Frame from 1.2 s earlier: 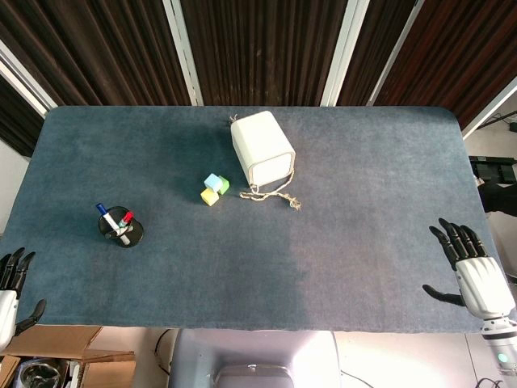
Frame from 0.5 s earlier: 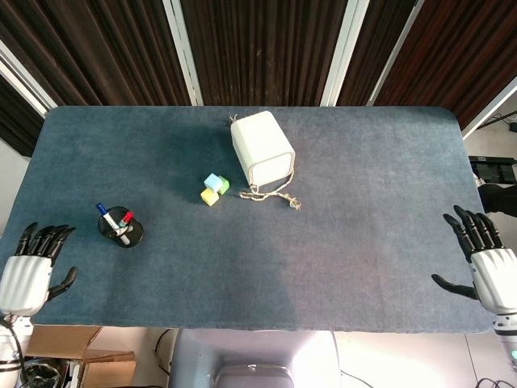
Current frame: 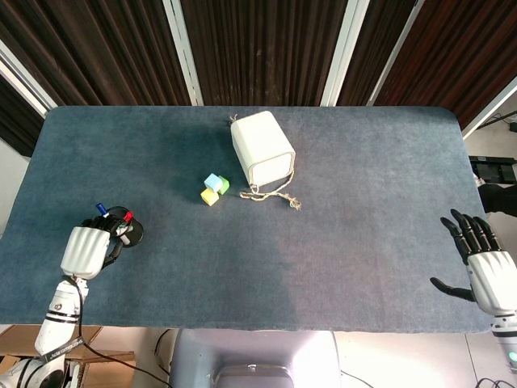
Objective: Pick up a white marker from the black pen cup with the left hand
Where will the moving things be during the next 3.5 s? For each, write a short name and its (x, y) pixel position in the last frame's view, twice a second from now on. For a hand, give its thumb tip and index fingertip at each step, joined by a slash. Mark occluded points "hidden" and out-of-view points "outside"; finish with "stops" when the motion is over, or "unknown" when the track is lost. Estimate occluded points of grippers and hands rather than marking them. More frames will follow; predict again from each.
white marker with black cap: (120, 231) (120, 231) (118, 230) (115, 227) (139, 224) (186, 222) (187, 229) (193, 238)
left robot hand: (121, 242)/(123, 224) (114, 239)/(115, 229) (111, 235)/(112, 226) (106, 232)/(107, 226) (135, 230)/(137, 223) (196, 221)/(199, 210) (195, 222)/(200, 192) (107, 239)/(103, 195)

